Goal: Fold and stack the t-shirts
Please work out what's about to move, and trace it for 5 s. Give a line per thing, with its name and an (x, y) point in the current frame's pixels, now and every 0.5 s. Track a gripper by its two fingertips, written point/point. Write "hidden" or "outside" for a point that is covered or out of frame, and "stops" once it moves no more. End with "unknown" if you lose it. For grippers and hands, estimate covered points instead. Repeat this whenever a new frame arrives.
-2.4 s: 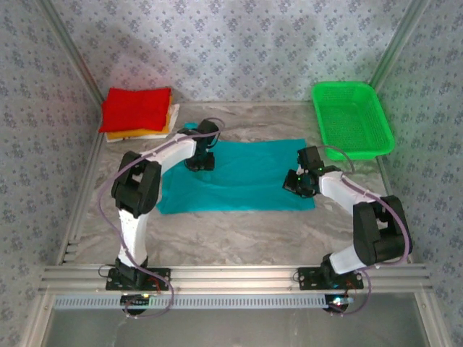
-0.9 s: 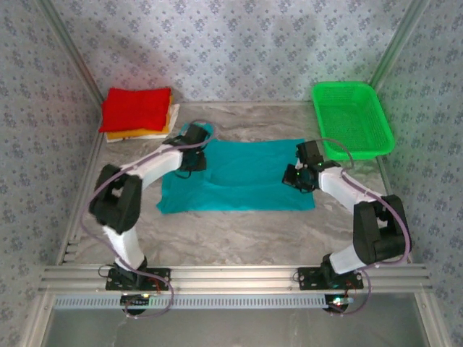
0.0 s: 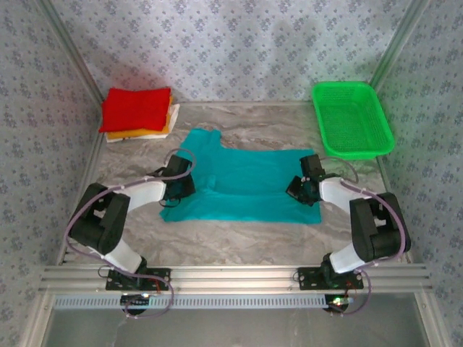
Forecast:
teal t-shirt: (237, 183) (237, 186) (237, 186) (237, 186) (237, 186) (237, 185) (235, 182) (230, 177) (229, 172) (231, 165) (234, 160)
robot's left gripper: (187, 190)/(187, 190) (180, 135)/(189, 132) (182, 137)/(192, 135) (184, 134)/(196, 133) (190, 133)/(190, 133) (185, 134)/(185, 134) (178, 123)/(178, 123) (172, 118)/(172, 118) (168, 120)/(168, 120) (173, 117)/(173, 117) (181, 100)/(181, 100)
robot's right gripper: (292, 194)/(293, 194) (292, 159)/(295, 161) (289, 147)/(298, 150) (287, 145)/(297, 148) (288, 143)/(297, 147) (290, 141)/(302, 145) (295, 145)/(307, 149) (295, 144)/(306, 147) (290, 141)/(297, 144) (296, 140)/(297, 141) (302, 126)/(302, 126)

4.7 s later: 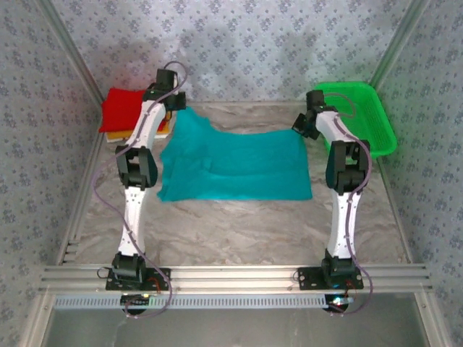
teal t-shirt: (231, 162) (235, 158) (237, 160) (237, 163) (236, 167) (235, 168) (234, 168) (234, 168) (234, 170) (232, 174) (231, 179)
robot's left gripper: (178, 103)/(178, 103) (177, 121)/(177, 121) (168, 127)/(168, 127) (161, 141)/(161, 141) (161, 144)/(161, 144) (155, 162)/(168, 161) (178, 137)/(192, 139) (194, 149)/(202, 151) (195, 147)/(195, 147) (195, 166)/(195, 166) (184, 175)/(195, 176)
robot's right gripper: (300, 132)/(301, 132) (304, 125)/(304, 125) (308, 130)/(309, 130) (309, 137)/(309, 137) (309, 143)/(310, 143) (309, 154)/(316, 158) (291, 140)/(297, 143) (290, 147)/(296, 150) (290, 146)/(297, 149) (291, 147)/(297, 150) (292, 151)/(300, 154)

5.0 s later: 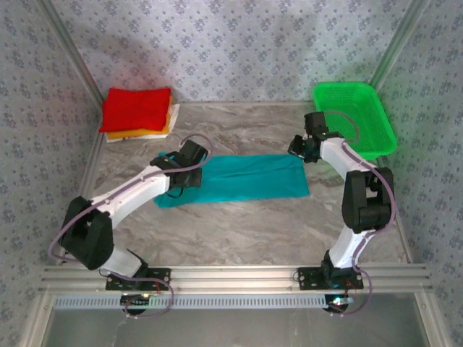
robot's left gripper: (184, 175)/(195, 176) (189, 159)/(201, 160) (188, 196)/(197, 197) (182, 172)/(192, 170) (183, 179)/(194, 178) (183, 181)/(194, 180) (183, 182)/(194, 181) (178, 190)/(188, 190) (174, 189)/(180, 189) (171, 192)/(179, 192) (170, 182)/(176, 180)
robot's right gripper: (292, 150)/(300, 154) (286, 150)/(295, 153) (292, 153)/(295, 154) (298, 152)/(299, 152) (299, 148)/(309, 152) (295, 152)/(298, 152) (300, 150)/(301, 151) (304, 165)/(304, 165) (309, 156)/(310, 156) (311, 167)/(316, 168) (282, 163)/(282, 163)

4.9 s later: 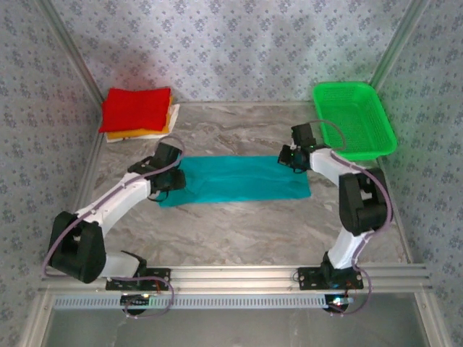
teal t-shirt: (232, 179) (232, 179) (232, 179) (232, 179) (232, 179) (232, 179) (240, 172) (245, 170) (243, 174) (240, 175) (242, 166)
robot's left gripper: (171, 182)/(180, 181) (172, 186)/(183, 182) (184, 181)/(184, 181) (180, 184)/(181, 183) (170, 186)/(174, 184) (181, 172)/(181, 172) (191, 168)/(191, 168) (221, 122)/(221, 122) (194, 123)/(199, 121) (217, 139)/(219, 138) (228, 121)/(230, 120)
robot's right gripper: (284, 159)/(285, 159) (278, 166)/(278, 166) (277, 167)/(277, 167) (277, 166)/(277, 166) (277, 166)/(277, 166) (277, 166)/(278, 166) (279, 172)/(280, 172) (263, 198)/(263, 198) (253, 170)/(253, 171) (249, 168)/(250, 168) (250, 159)/(250, 159)

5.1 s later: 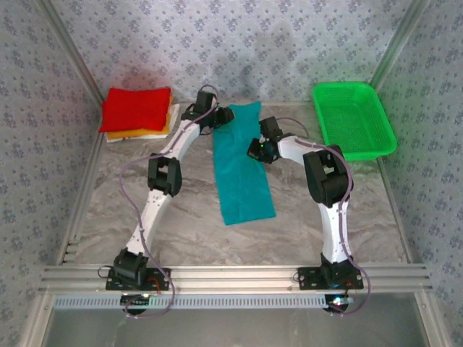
teal t-shirt: (242, 164) (241, 162) (240, 162) (236, 165) (232, 167) stops
robot's left gripper: (225, 120)/(231, 117) (188, 81)/(207, 74) (188, 175)/(203, 171) (189, 214)/(200, 209) (198, 223)/(207, 218) (207, 229)/(215, 225) (213, 220)/(219, 218) (214, 220)/(214, 220) (212, 223)/(212, 223) stops
robot's right gripper: (251, 155)/(251, 156) (250, 148)/(255, 150) (264, 200)/(266, 200) (242, 215)/(243, 215) (226, 211)/(226, 211) (243, 191)/(243, 191) (251, 202)/(251, 203) (258, 213)/(262, 215) (255, 220)/(261, 223) (252, 221)/(259, 224) (248, 221)/(254, 224)

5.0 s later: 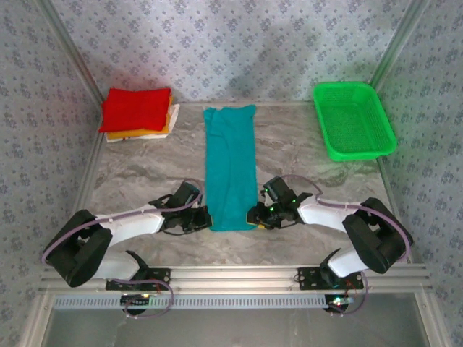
teal t-shirt: (231, 168) (231, 174) (232, 163) (233, 159) (234, 156) stops
robot's left gripper: (210, 224)/(210, 224) (212, 229)/(212, 229) (210, 201)/(210, 201) (209, 171)/(209, 171) (212, 154)/(213, 154) (198, 137)/(209, 135) (216, 168)/(221, 167) (213, 144)/(219, 143) (210, 151)/(217, 150) (221, 191)/(224, 191) (203, 183)/(211, 181)
robot's right gripper: (248, 221)/(254, 224) (252, 230)/(252, 230) (255, 203)/(256, 203) (255, 169)/(255, 169) (254, 157)/(255, 157) (255, 147)/(261, 150) (242, 162)/(243, 162) (244, 150)/(244, 150) (240, 167)/(240, 167) (242, 189)/(242, 189) (247, 174)/(247, 174)

